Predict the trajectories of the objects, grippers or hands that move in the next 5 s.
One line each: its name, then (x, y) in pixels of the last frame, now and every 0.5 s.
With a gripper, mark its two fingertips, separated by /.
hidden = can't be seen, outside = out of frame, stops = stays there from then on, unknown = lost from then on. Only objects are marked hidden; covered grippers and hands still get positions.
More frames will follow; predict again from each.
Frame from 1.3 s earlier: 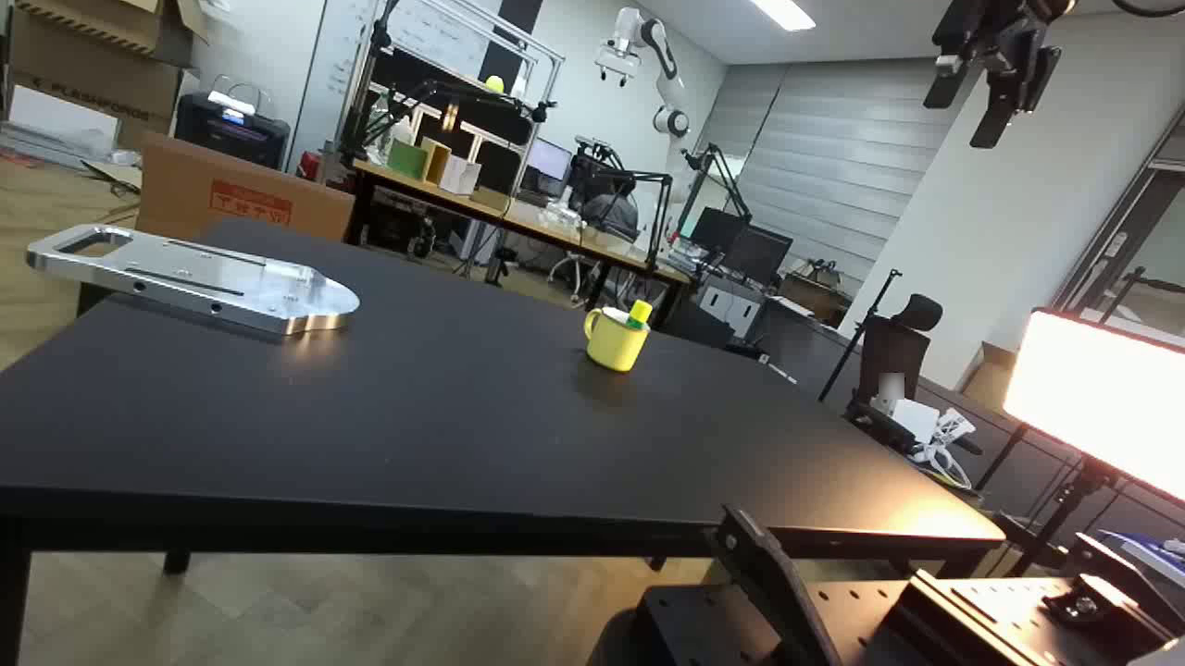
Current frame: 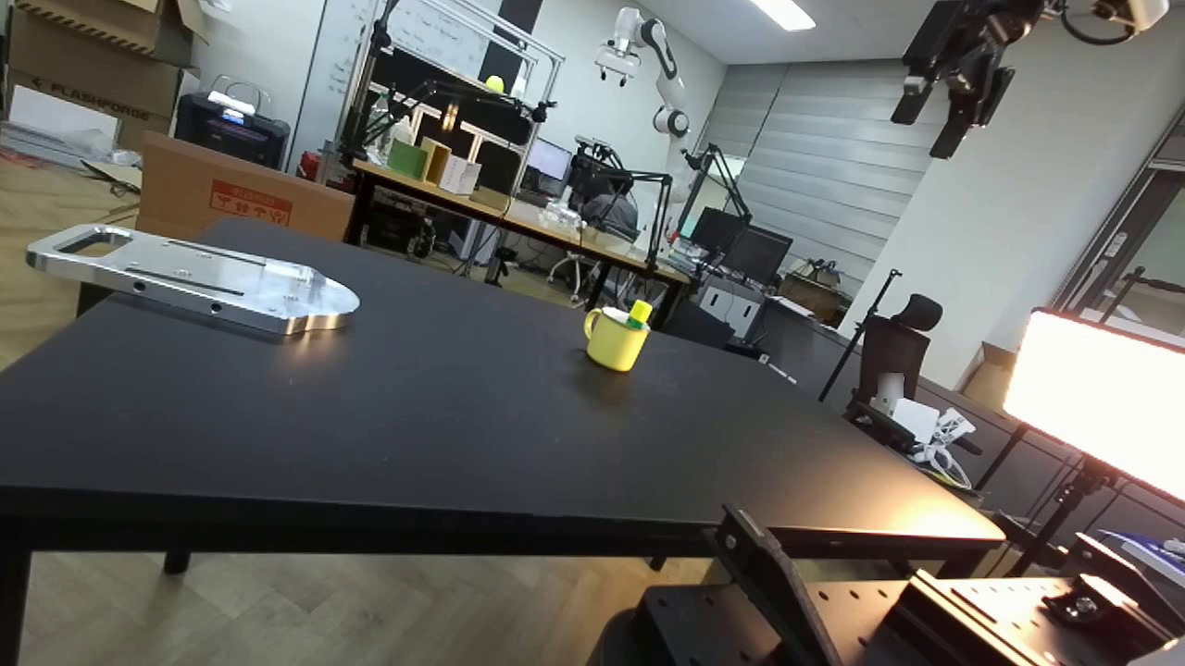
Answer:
green and yellow glue stick: (628, 333) (628, 333) (628, 333) (628, 333) (628, 333) (628, 333) (627, 332) (625, 329) (631, 309) (648, 262) (620, 285)
gripper: (936, 155)/(901, 124) (843, 190)/(816, 168) (751, 203)/(724, 189) (704, 232)/(675, 219) (691, 254)/(662, 243) (678, 278)/(650, 270) (664, 308)/(635, 304) (641, 313)/(626, 310) (637, 290)/(626, 288) (662, 225)/(653, 221) (620, 229)/(612, 226)

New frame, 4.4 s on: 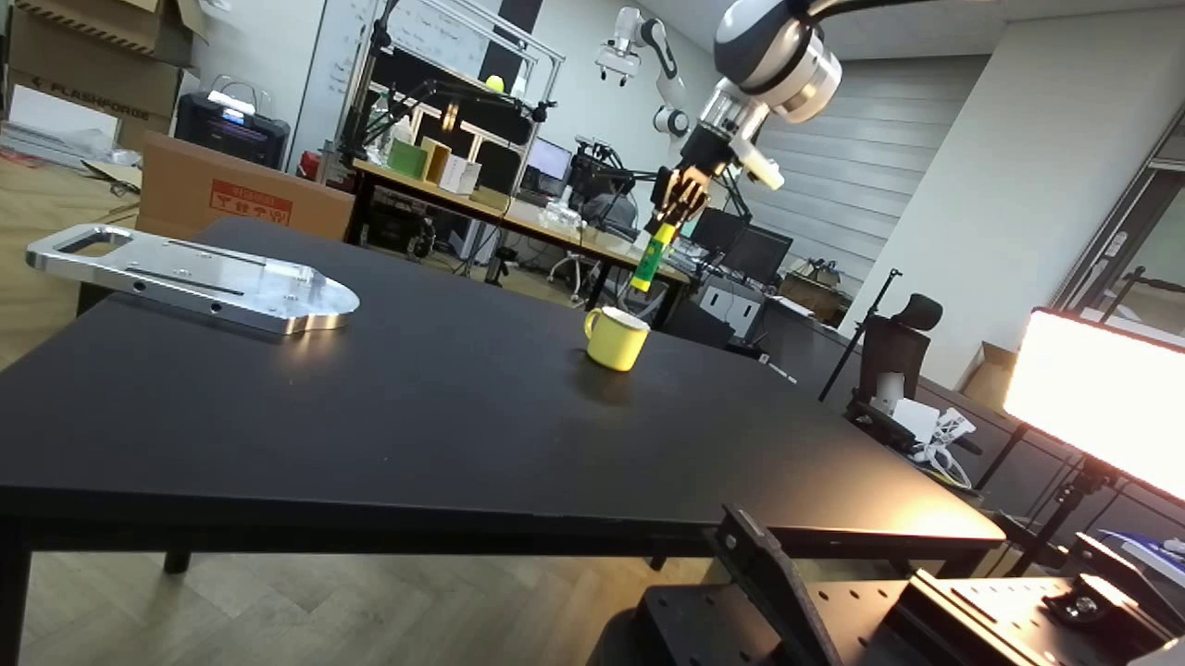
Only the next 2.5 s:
green and yellow glue stick: (654, 257) (626, 280) (598, 303) (580, 323) (582, 338) (584, 354)
gripper: (660, 237)/(650, 233) (634, 218)/(625, 214) (589, 271)/(580, 269) (588, 303)/(580, 304) (591, 329)/(583, 332) (592, 331)/(582, 336)

